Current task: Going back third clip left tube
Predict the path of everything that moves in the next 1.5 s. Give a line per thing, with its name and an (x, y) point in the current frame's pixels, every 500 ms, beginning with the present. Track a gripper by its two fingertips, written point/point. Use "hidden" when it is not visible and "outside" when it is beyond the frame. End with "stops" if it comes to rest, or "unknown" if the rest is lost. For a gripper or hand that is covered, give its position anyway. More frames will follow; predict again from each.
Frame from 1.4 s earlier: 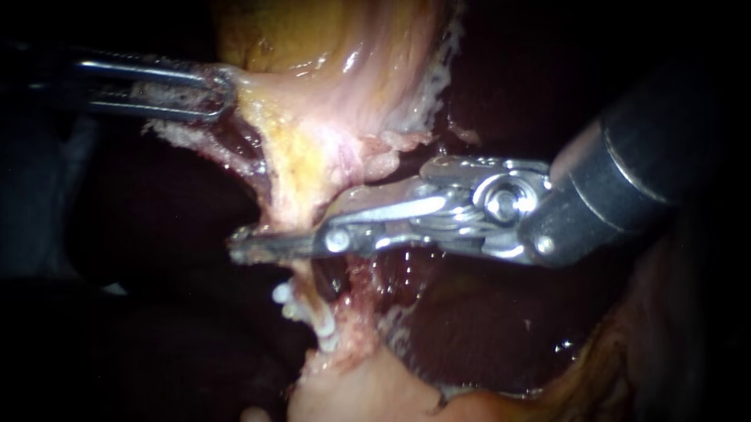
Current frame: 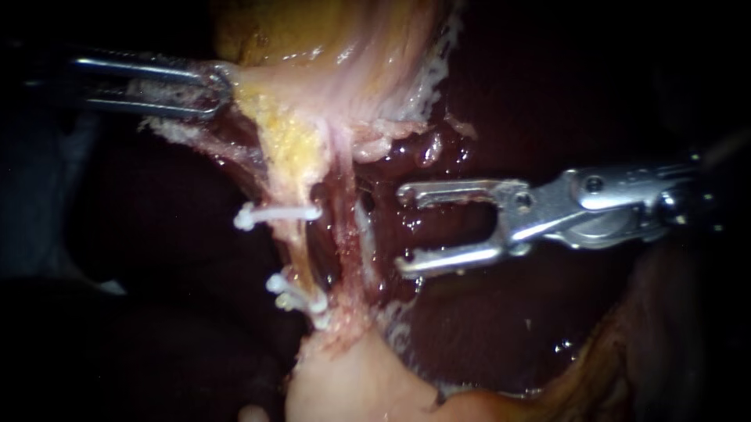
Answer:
white surgical clip: (277, 215) (276, 215) (289, 212) (315, 213)
yellowish gallbladder with duct: (326, 80) (326, 80) (334, 80) (347, 80)
left gripper: (231, 80)/(225, 103) (231, 80)/(225, 103) (251, 84)/(245, 107) (295, 105)/(290, 124)
right gripper: (400, 192)/(399, 268) (459, 202)/(462, 282) (471, 200)/(473, 282) (473, 202)/(475, 284)

